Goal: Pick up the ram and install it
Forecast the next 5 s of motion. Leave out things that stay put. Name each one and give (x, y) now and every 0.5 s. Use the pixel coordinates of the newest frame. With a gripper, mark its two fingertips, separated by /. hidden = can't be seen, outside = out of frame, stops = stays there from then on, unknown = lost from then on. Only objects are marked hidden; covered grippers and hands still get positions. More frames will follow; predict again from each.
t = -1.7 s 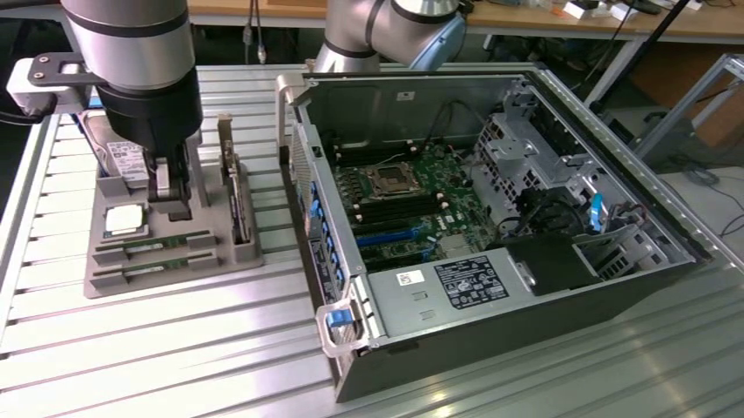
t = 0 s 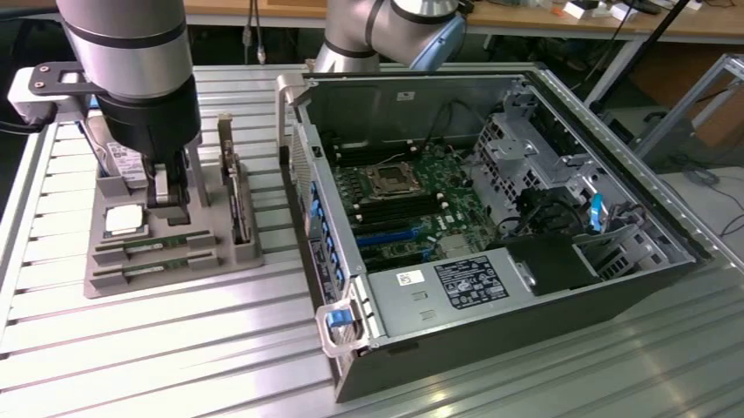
gripper: (179, 202)/(179, 220) (179, 203)/(179, 221) (179, 205)/(179, 223) (179, 206)/(179, 224) (179, 207)/(179, 225) (178, 209)/(179, 227) (176, 210)/(177, 228) (175, 212)/(176, 230) (173, 214)/(174, 232) stops

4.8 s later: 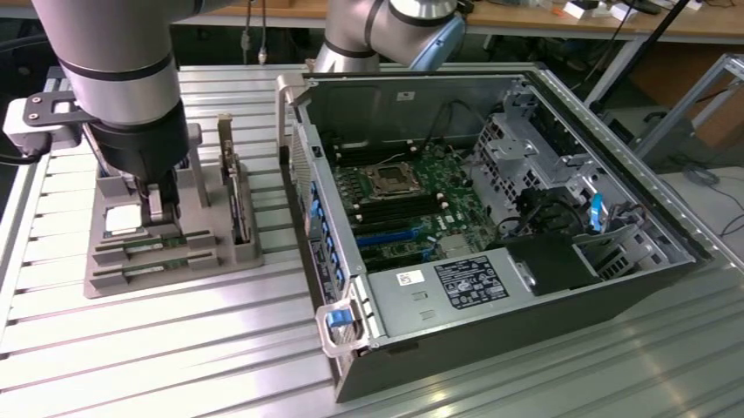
gripper: (170, 216)/(172, 234) (170, 218)/(172, 235) (166, 219)/(168, 237) (164, 221)/(166, 238) (162, 223)/(164, 240) (161, 225)/(163, 243) (162, 228)/(164, 245) (163, 231)/(166, 248) (163, 234)/(165, 251) (162, 240)/(165, 258) (163, 244)/(165, 262)

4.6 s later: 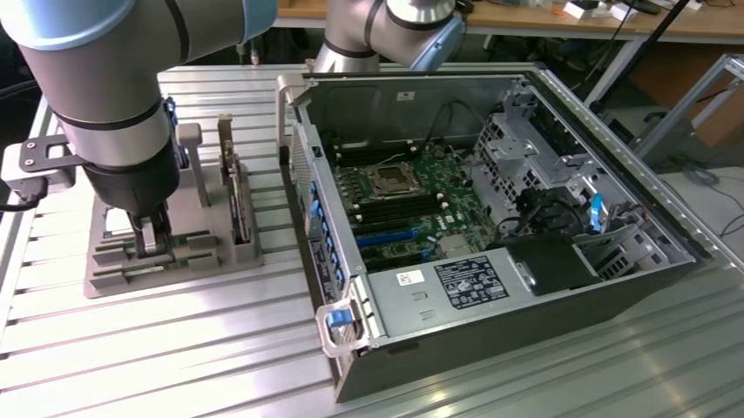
gripper: (162, 241)/(165, 259) (162, 245)/(165, 262) (163, 246)/(165, 263) (163, 249)/(165, 266) (162, 251)/(163, 268) (161, 252)/(162, 270) (162, 255)/(163, 272) (162, 256)/(163, 272) (163, 263)/(163, 264) stops

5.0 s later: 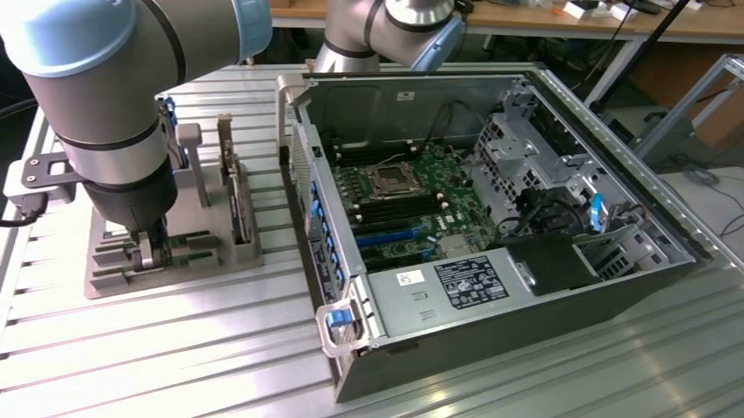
green RAM stick: (155, 267) (153, 264) (151, 260) (149, 257) (148, 255) (147, 252) (145, 249) (144, 247) (143, 245) stops
gripper: (162, 262)/(162, 264) (161, 259)/(161, 261) (160, 257)/(160, 258) (158, 252)/(158, 254) (156, 249)/(156, 251) (155, 246)/(155, 248) (154, 244)/(154, 245) (153, 242)/(153, 244) (152, 241)/(152, 242) stops

